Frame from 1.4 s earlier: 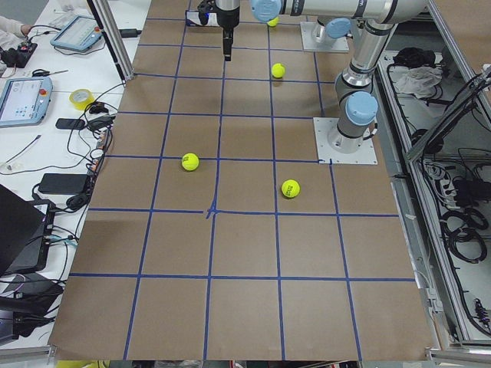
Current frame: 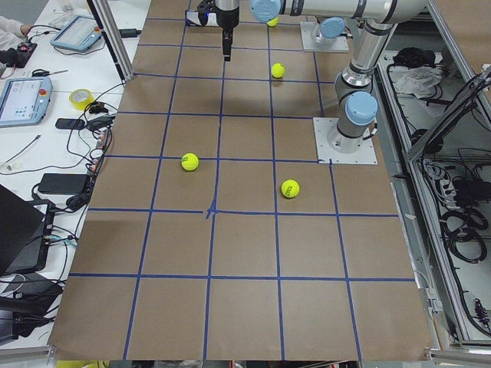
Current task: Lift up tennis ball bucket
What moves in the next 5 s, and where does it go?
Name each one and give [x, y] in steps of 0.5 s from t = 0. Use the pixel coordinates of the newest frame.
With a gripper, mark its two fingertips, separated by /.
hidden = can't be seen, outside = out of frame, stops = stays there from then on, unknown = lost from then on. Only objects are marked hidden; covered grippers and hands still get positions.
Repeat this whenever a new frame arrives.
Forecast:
white and blue tennis ball can: [203, 19] [203, 19] [203, 19] [203, 20] [200, 27] [198, 33] [196, 51] [195, 72] [195, 79] [196, 85] [196, 90]
robot's right gripper: outside [198, 12]/[199, 3] [199, 23]/[200, 14] [201, 29]/[202, 20] [199, 27]/[199, 20] [197, 39]/[191, 33] [202, 62]/[191, 57] [203, 80]/[190, 78] [203, 96]/[190, 96] [205, 95]/[187, 94] [202, 69]/[183, 65]

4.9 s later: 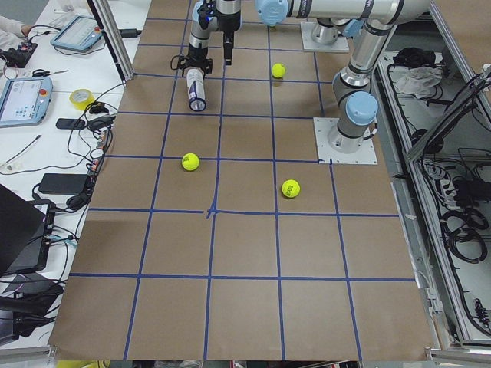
robot's left gripper: [228, 66]/[229, 50] [227, 68]/[227, 52] [223, 78]/[223, 60] [210, 88]/[211, 69] [194, 99]/[195, 80] [194, 107]/[194, 87] [197, 108]/[194, 89] [198, 106]/[194, 87] [199, 105]/[195, 86] [198, 98]/[196, 91] [194, 85]/[193, 82]
robot's right gripper: [202, 80]/[183, 77] [206, 30]/[187, 23] outside outside outside stops

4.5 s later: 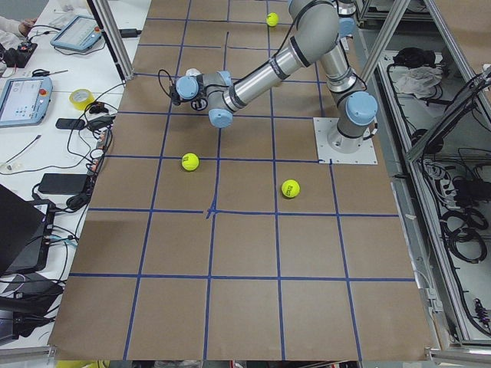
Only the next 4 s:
white and blue tennis ball can: [196, 89] [194, 83] [193, 79] [192, 77] [191, 75] [191, 77] stops
robot's left gripper: [198, 99]/[196, 90] [195, 87]/[194, 83] [189, 72]/[189, 72] [188, 63]/[188, 63] [190, 64]/[190, 64] [193, 67]/[193, 67] [193, 69]/[193, 69] [192, 68]/[194, 57] [198, 55]/[201, 41]

